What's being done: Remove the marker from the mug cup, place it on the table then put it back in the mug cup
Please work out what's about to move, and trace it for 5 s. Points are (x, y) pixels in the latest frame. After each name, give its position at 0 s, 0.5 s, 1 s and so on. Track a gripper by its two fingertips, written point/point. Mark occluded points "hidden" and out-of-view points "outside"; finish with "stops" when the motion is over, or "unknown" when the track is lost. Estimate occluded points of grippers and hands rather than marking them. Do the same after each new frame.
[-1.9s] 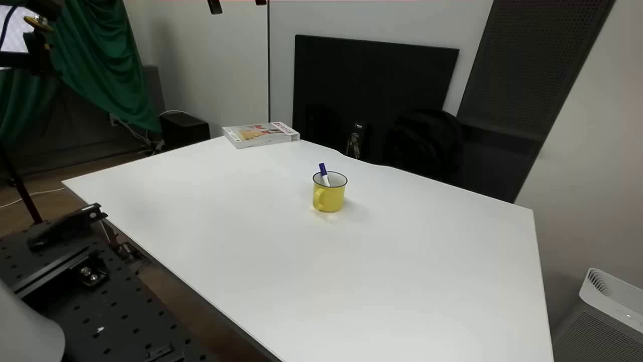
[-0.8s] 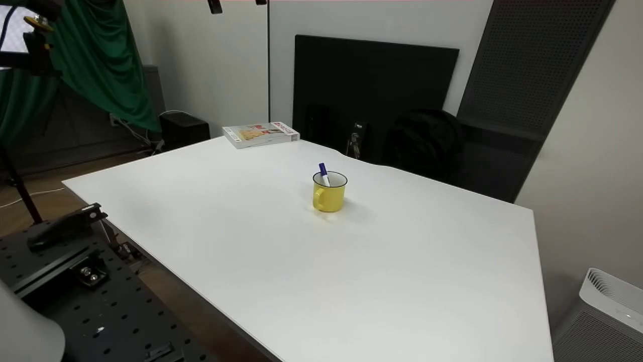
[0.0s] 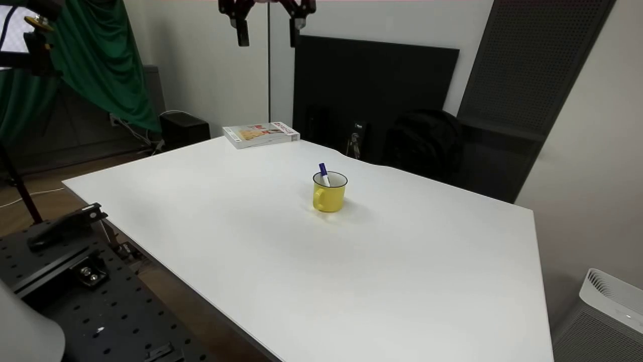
gripper: (295, 45)/(248, 45) (329, 75)/(281, 70) (327, 71)/(279, 67) (327, 79)/(278, 74) (349, 122)/(302, 114) (378, 143)/(335, 139) (395, 147)/(359, 151) (373, 142)/(344, 150) (358, 144)/(329, 150) (345, 151)/(318, 158) (336, 158)/(310, 165)

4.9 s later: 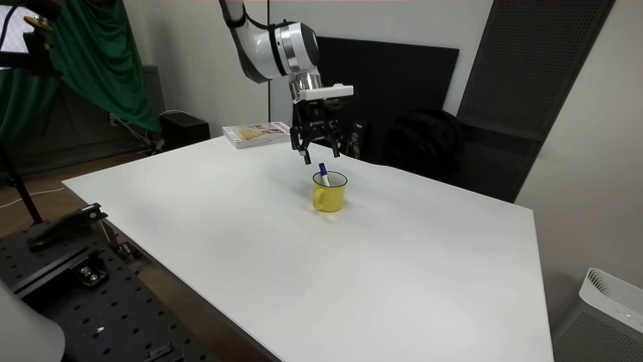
white marker with blue cap: (328, 184) (328, 184) (328, 184) (328, 184) (328, 184) (330, 183) (337, 163) (354, 132) (378, 134) (384, 189) (373, 228)
gripper: (337, 157)/(311, 164) (335, 163)/(309, 170) (335, 165)/(310, 172) (334, 166)/(309, 172) (330, 170)/(314, 174) (327, 170)/(322, 172) (336, 151)/(331, 153) (351, 111)/(345, 111) (389, 114)/(382, 113) (397, 175)/(389, 172) (388, 215)/(380, 211)

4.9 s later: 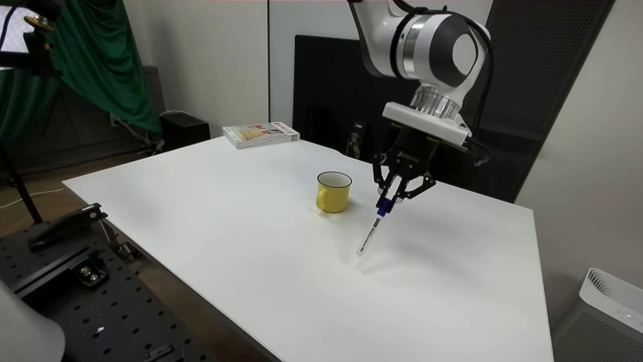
white marker with blue cap: (374, 227) (368, 236) (362, 245) (358, 252) (358, 252) (358, 252) (358, 252) (358, 252) (359, 252) (362, 253) (369, 257)
gripper: (389, 211)/(382, 207) (389, 224)/(375, 217) (407, 211)/(374, 198) (418, 199)/(380, 190) (411, 208)/(374, 200) (407, 213)/(370, 204) (403, 229)/(367, 219) (393, 243)/(359, 230) (384, 247)/(360, 237) (380, 244)/(373, 241) (383, 243)/(383, 243)

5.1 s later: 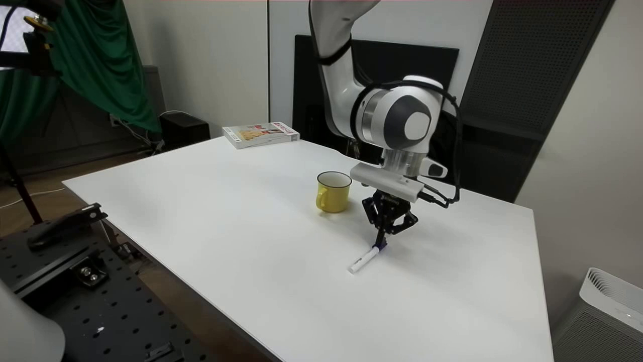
white marker with blue cap: (368, 256) (367, 255) (367, 255) (372, 260) (378, 252) (376, 215) (375, 179) (367, 166) (354, 164) (349, 159) (343, 162)
gripper: (382, 243)/(382, 243) (390, 247)/(374, 240) (396, 256)/(370, 244) (393, 254)/(384, 250) (395, 246)/(387, 243) (387, 207)/(380, 205) (384, 174)/(376, 174) (377, 155)/(370, 155) (361, 156)/(355, 155) (356, 144)/(350, 144) (348, 149)/(342, 148)

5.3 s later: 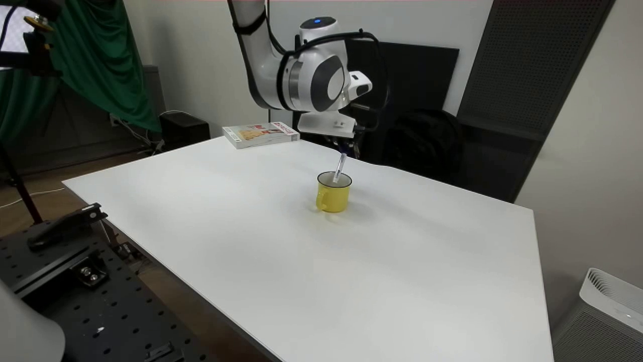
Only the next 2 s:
white marker with blue cap: (341, 164) (339, 177) (337, 184) stops
gripper: (350, 150)/(344, 149) (349, 161)/(343, 160) (353, 173)/(337, 171) (356, 161)/(328, 158) (359, 159)/(329, 157)

